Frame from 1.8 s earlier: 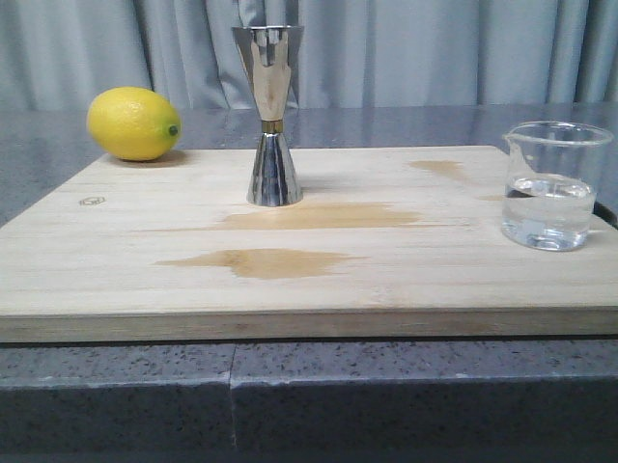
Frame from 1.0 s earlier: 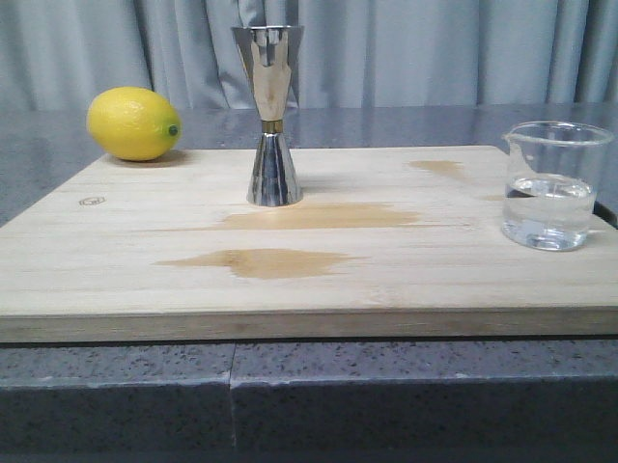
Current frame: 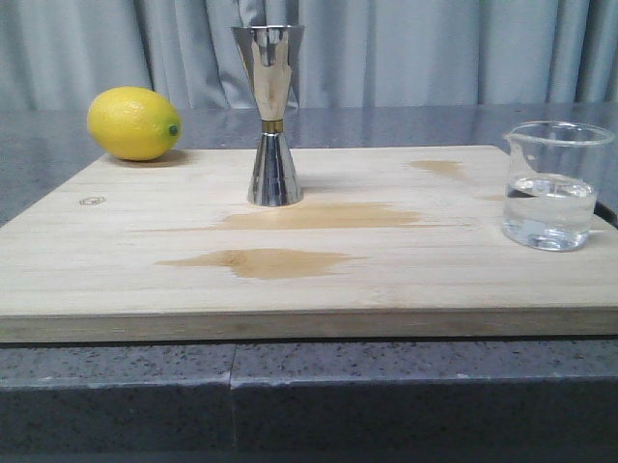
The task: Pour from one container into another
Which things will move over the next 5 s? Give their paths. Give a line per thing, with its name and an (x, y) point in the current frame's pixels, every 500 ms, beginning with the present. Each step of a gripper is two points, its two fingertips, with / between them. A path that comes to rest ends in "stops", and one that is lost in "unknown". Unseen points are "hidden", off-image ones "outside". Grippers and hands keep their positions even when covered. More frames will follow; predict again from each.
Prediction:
steel double-cone jigger: (271, 116) (271, 116) (271, 116) (271, 116) (271, 116) (271, 116) (271, 116) (271, 116) (271, 116) (272, 114) (279, 84)
robot's left gripper: outside outside outside outside outside outside (114, 77)/(127, 71) (206, 104)/(216, 113) (296, 103)/(309, 118) (314, 99)/(322, 108) (321, 65)/(329, 68)

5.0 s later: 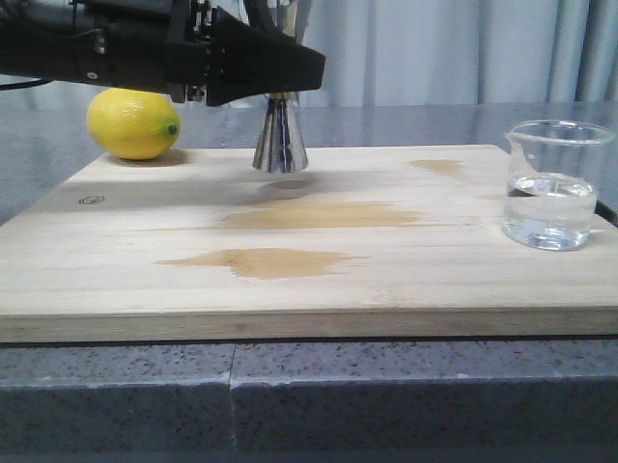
steel double-cone jigger: (279, 84) (283, 60) stops
small clear glass beaker: (554, 185) (554, 185) (554, 185) (554, 185) (555, 185) (555, 185) (555, 184) (566, 183) (567, 99) hidden hidden
robot's left gripper: (321, 65)/(329, 68) (326, 39)/(334, 40) stops
robot's right gripper: outside outside outside outside (538, 85)/(615, 63) (504, 162)/(580, 137) (469, 200)/(543, 174) (491, 197)/(539, 180) (507, 155)/(557, 140) (449, 12)/(498, 8) outside

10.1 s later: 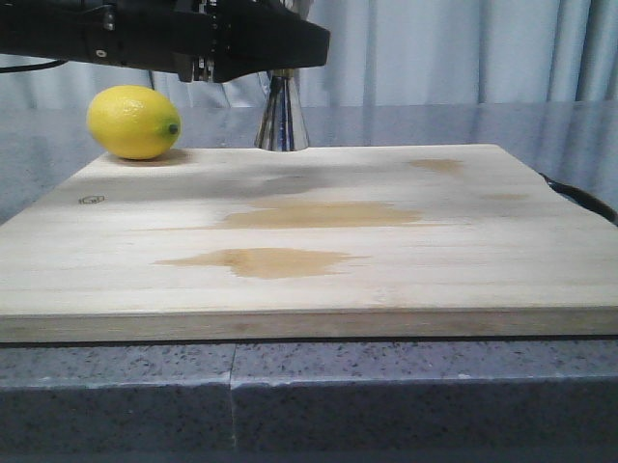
small clear glass beaker: hidden hidden hidden hidden (502, 67) (476, 121) (477, 133) (476, 141) stops
robot's right gripper: outside outside outside (481, 13)/(523, 1) (457, 84)/(496, 76) (426, 140)/(460, 131) (427, 150)/(466, 139) (455, 155)/(513, 144) (597, 84)/outside outside outside

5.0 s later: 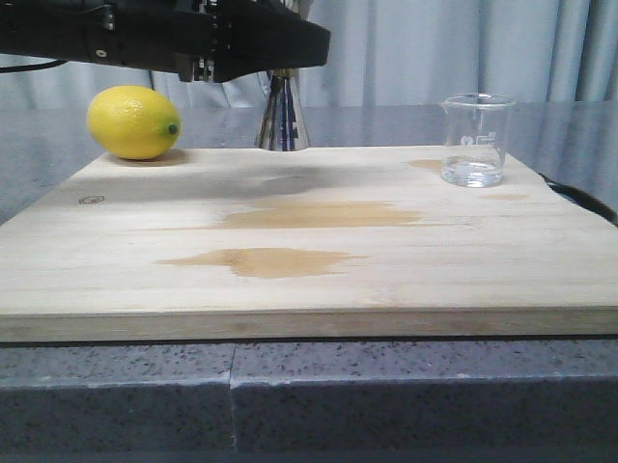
steel double-cone jigger: (282, 64) (285, 91) (282, 104) (281, 110) stops
robot's left gripper: (326, 44)/(334, 45) (327, 78)/(335, 81) (328, 96)/(336, 99) (324, 95)/(341, 101) (271, 61)/(291, 73) outside outside outside stops

